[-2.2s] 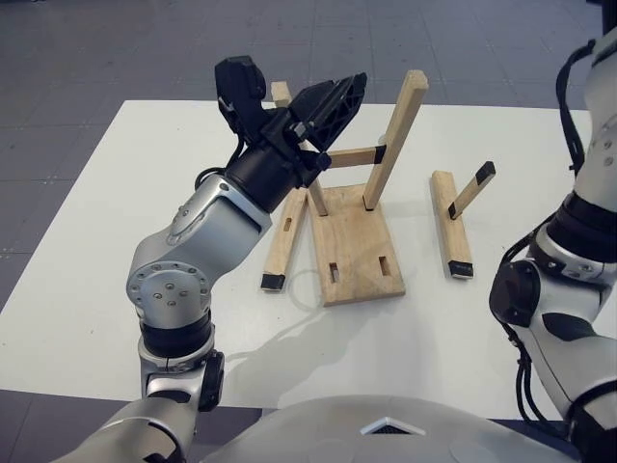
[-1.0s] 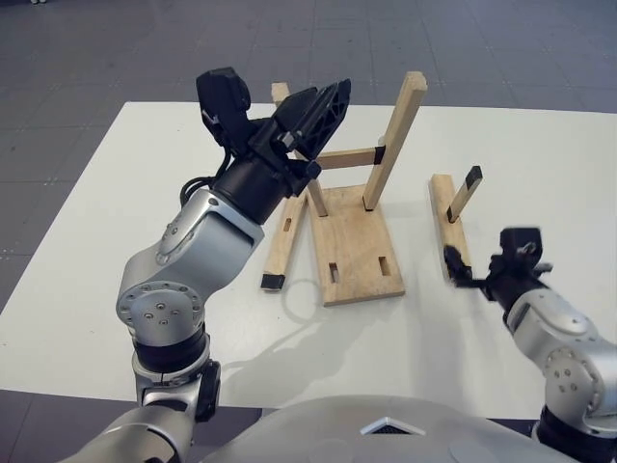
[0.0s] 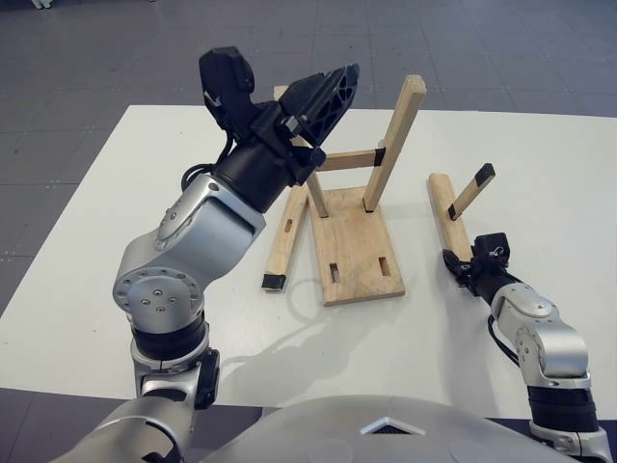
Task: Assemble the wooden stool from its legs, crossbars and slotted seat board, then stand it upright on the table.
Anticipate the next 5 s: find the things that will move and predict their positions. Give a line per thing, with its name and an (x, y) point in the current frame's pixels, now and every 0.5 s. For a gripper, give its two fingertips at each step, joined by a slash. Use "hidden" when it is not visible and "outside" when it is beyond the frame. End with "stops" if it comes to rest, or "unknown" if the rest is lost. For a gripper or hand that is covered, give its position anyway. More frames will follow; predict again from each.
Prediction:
wooden leg with attached crossbar: (457, 214) (519, 132) (456, 8) (394, 14) (333, 21) (321, 24) (313, 45) (293, 95) (306, 177) (317, 222) (310, 222)
left gripper: (324, 74)/(358, 65) (324, 82)/(352, 77) (289, 0)/(310, 5) (315, 0)/(337, 2) (340, 0)/(363, 0) (331, 0)/(353, 0) (314, 0)/(337, 0) (318, 72)/(336, 91) (324, 191)/(345, 211) (327, 233)/(345, 253) (322, 229)/(337, 251)
right gripper: (444, 250)/(472, 246) (500, 175)/(531, 176) (453, 31)/(480, 23) (412, 59)/(436, 40) (371, 88)/(392, 56) (368, 83)/(389, 63) (408, 75)/(389, 54) (421, 65)/(413, 46) (441, 53)/(438, 37) (462, 2)/(465, 0) (452, 9)/(455, 0)

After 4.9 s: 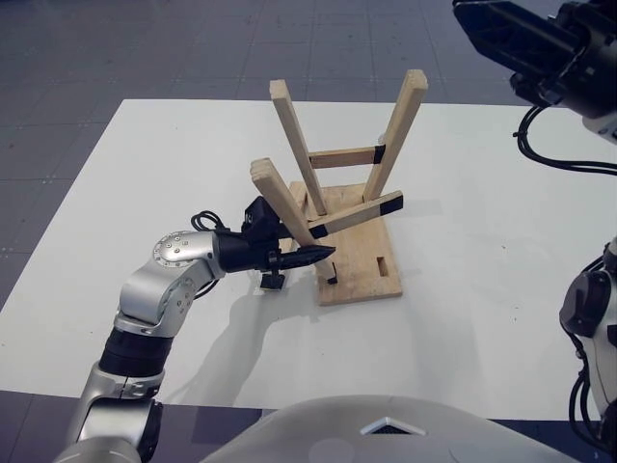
wooden leg with attached crossbar: (308, 219) (317, 235) (321, 247) (323, 250) (325, 246) stops
left gripper: (320, 228)/(336, 249) (330, 236)/(340, 261) (338, 244)/(342, 271) (341, 247)/(343, 275) (342, 244)/(344, 272) (321, 245)/(320, 292) (330, 201)/(336, 245) (346, 145)/(363, 179) (363, 88)/(390, 113) (336, 33)/(370, 43) (330, 0)/(363, 0)
right gripper: (453, 9)/(456, 0) (448, 11)/(452, 0) (445, 12)/(450, 0) (443, 9)/(449, 0) (442, 9)/(448, 0) (442, 6)/(447, 0) (439, 22)/(448, 15) (436, 43)/(448, 34) (433, 63)/(448, 52) (437, 86)/(453, 79) (438, 99)/(455, 96)

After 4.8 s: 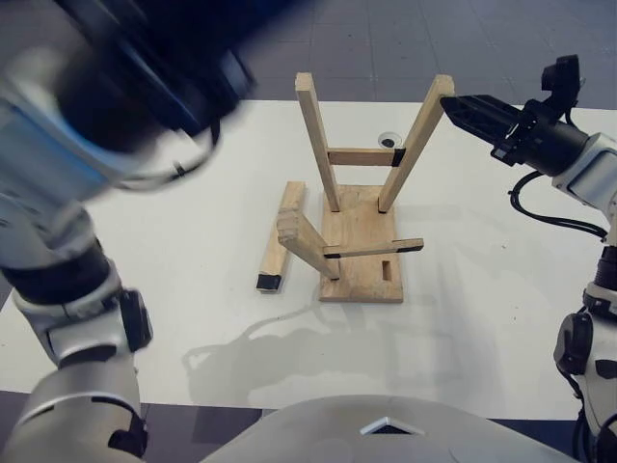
wooden stool seat with two braced legs: (364, 207) (362, 205) (352, 196) (337, 182) (337, 182) (336, 183) (332, 184) (327, 186) stops
wooden leg with attached crossbar: (326, 244) (328, 243) (329, 232) (333, 213) (337, 209) (330, 216) (325, 217) (319, 217) (314, 216) stops
slotted wooden leg with black tip: (281, 237) (281, 237) (280, 228) (278, 214) (278, 214) (278, 214) (266, 214) (252, 213) (237, 212) (200, 187) hidden
left gripper: (313, 0)/(352, 0) (354, 0)/(381, 0) (374, 81)/(392, 92) (374, 105)/(394, 111) (204, 155)/(256, 165) (234, 214)/(283, 222) (237, 230)/(278, 236) (231, 232)/(263, 236) (225, 233)/(248, 236) (226, 130)/(253, 129) (301, 0)/(328, 0)
right gripper: (440, 99)/(457, 96) (436, 98)/(453, 95) (435, 100)/(453, 96) (433, 102)/(453, 100) (436, 113)/(459, 111) (432, 120)/(453, 118) (429, 120)/(450, 118) (427, 117)/(448, 116) (426, 115)/(446, 114) (427, 110)/(447, 109) outside

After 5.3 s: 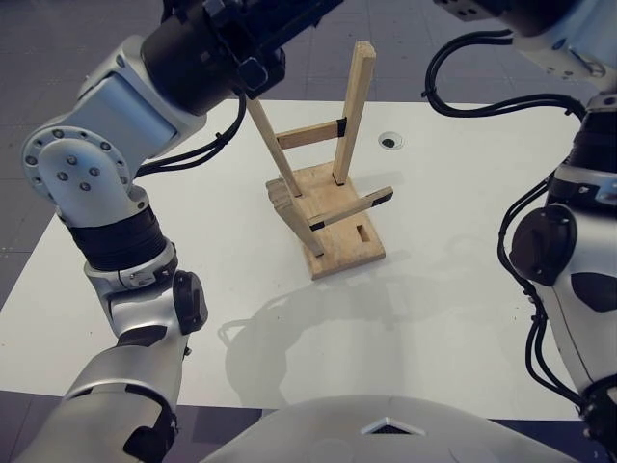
wooden stool seat with two braced legs: (325, 184) (325, 184) (325, 184) (325, 184) (326, 184) (332, 184) (339, 198) (346, 211) (348, 215) stops
wooden leg with attached crossbar: (314, 215) (314, 215) (314, 215) (314, 215) (317, 214) (326, 213) (320, 232) (314, 251) (310, 256) (308, 259) (306, 260)
slotted wooden leg with black tip: hidden hidden (356, 5) (378, 8) (387, 9) (391, 15) (427, 25) (463, 35) (463, 103) (454, 186) (446, 252)
left gripper: (333, 0)/(357, 0) (333, 0)/(360, 0) (283, 0)/(313, 0) (257, 94)/(269, 123) (295, 240)/(313, 283) (315, 221)/(333, 258) (320, 239)/(332, 272) (324, 256)/(330, 285) (324, 261)/(329, 289) stops
right gripper: outside outside outside outside outside outside outside (458, 27)/(447, 24) (437, 106)/(431, 95) (410, 205)/(410, 184) (387, 285)/(392, 256)

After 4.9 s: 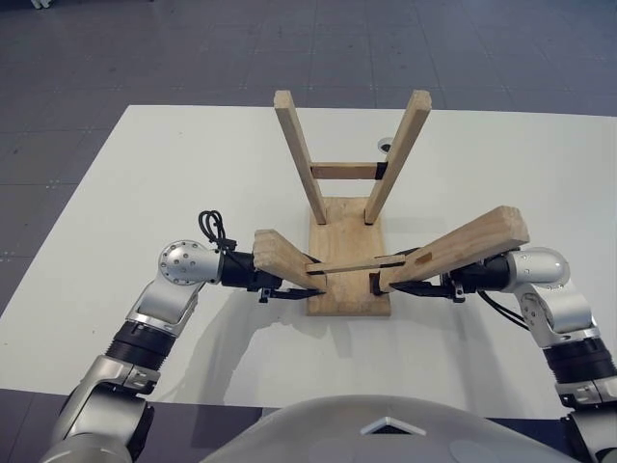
wooden stool seat with two braced legs: (349, 218) (348, 217) (346, 216) (342, 216) (345, 207) (356, 189) stops
wooden leg with attached crossbar: (306, 260) (306, 260) (306, 260) (305, 262) (303, 246) (308, 214) (308, 214) (308, 214) (308, 214) (305, 208) (306, 208)
slotted wooden leg with black tip: (447, 252) (438, 251) (430, 250) (423, 250) (419, 241) (417, 219) stops
left gripper: (323, 264)/(326, 291) (323, 264)/(325, 291) (322, 264)/(324, 291) (320, 264)/(320, 302) (281, 189)/(283, 251) (275, 0)/(320, 0) (314, 37)/(373, 50) (353, 74)/(425, 99) (346, 157)/(397, 175) (336, 159)/(384, 172) (343, 178)/(388, 195)
right gripper: (389, 285)/(393, 256) (383, 285)/(387, 255) (377, 285)/(381, 255) (373, 284)/(375, 255) (370, 275)/(374, 246) (370, 254)/(383, 230) stops

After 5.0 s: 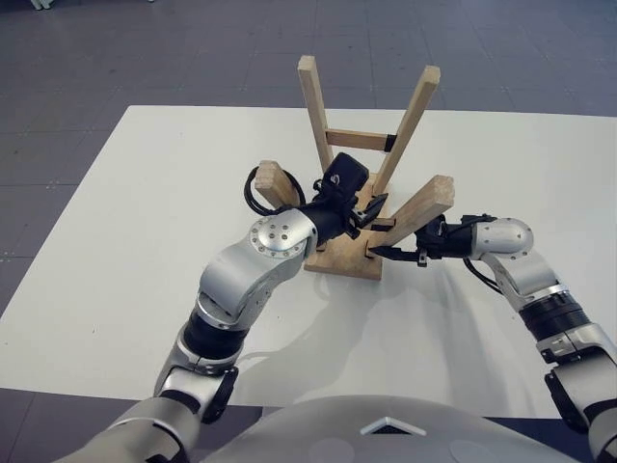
wooden stool seat with two braced legs: (355, 187) (347, 173) (353, 175) (360, 177) (368, 175) (367, 182) (367, 190) stops
wooden leg with attached crossbar: (306, 208) (296, 196) (304, 196) (313, 196) (324, 195) (326, 206) (328, 217) (327, 218) (325, 218) (323, 217) (325, 209)
slotted wooden leg with black tip: (414, 216) (406, 194) (413, 198) (420, 201) (430, 201) (435, 207) (439, 217) stops
left gripper: (343, 178)/(388, 195) outside outside (170, 174)/(221, 172) (263, 179)/(287, 180) (285, 138)/(302, 140) (290, 123)/(308, 125) (258, 121)/(288, 121) (216, 121)/(259, 118) (174, 121)/(230, 115) (181, 121)/(237, 116)
right gripper: (367, 250)/(380, 227) (365, 235)/(374, 210) (371, 237)/(380, 212) (376, 239)/(386, 213) (384, 239)/(396, 213) (388, 245)/(398, 219) (391, 262)/(395, 224) (394, 224)/(402, 191) (397, 171)/(411, 148) (400, 118)/(420, 106) (403, 115)/(423, 101)

